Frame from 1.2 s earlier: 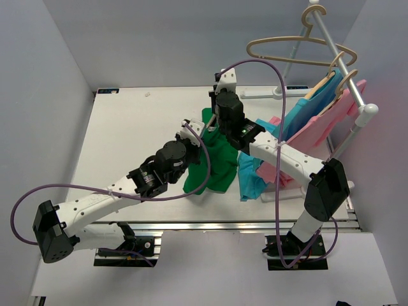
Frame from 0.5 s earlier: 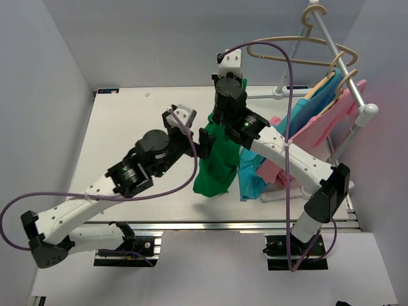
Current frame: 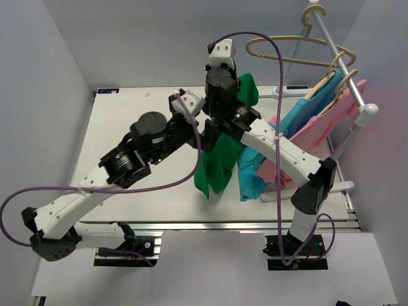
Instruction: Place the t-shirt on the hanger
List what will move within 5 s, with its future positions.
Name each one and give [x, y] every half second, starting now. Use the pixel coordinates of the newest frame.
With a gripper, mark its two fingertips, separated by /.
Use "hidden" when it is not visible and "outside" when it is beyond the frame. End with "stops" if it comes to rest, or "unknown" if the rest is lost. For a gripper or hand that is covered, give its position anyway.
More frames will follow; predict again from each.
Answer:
green t-shirt: [224, 135] [222, 145] [221, 150] [220, 149] [217, 151] [216, 141] [224, 121] [252, 113] [269, 105] [277, 104] [281, 106]
beige hanger: [226, 97] [223, 104] [222, 106] [221, 106] [217, 107] [221, 94] [238, 70] [280, 63] [299, 51] [310, 54] [318, 64]
robot's left gripper: [202, 112]/[224, 129] [201, 121]/[224, 134] [201, 120]/[219, 128] [207, 125]/[217, 129] [206, 131]/[207, 132] [202, 131]/[203, 132] [213, 98]/[214, 99] [255, 78]/[256, 79] [266, 70]/[267, 71] [276, 79]/[276, 81] [281, 82]/[282, 83]
robot's right gripper: [233, 68]/[234, 68] [222, 78]/[223, 78] [222, 87]/[223, 87] [224, 87]/[225, 87] [222, 92]/[224, 92] [220, 97]/[245, 93] [300, 81]/[330, 86] [348, 81]/[381, 96] [349, 79]/[384, 94] [352, 82]/[387, 97] [348, 84]/[383, 98]

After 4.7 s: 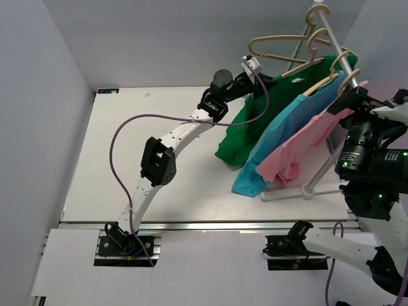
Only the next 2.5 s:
beige hanger: [312, 59] [321, 67] [323, 72] stops
robot's left gripper: [277, 81]/[278, 82] [284, 84]/[285, 85] [287, 91]/[288, 92] [275, 78]/[287, 95] [212, 71]/[236, 82] [150, 160]/[171, 153]
robot's right gripper: [349, 84]/[383, 98] [352, 85]/[386, 100] [356, 86]/[390, 101] [350, 86]/[385, 100] [285, 82]/[317, 85] [227, 158]/[248, 153]

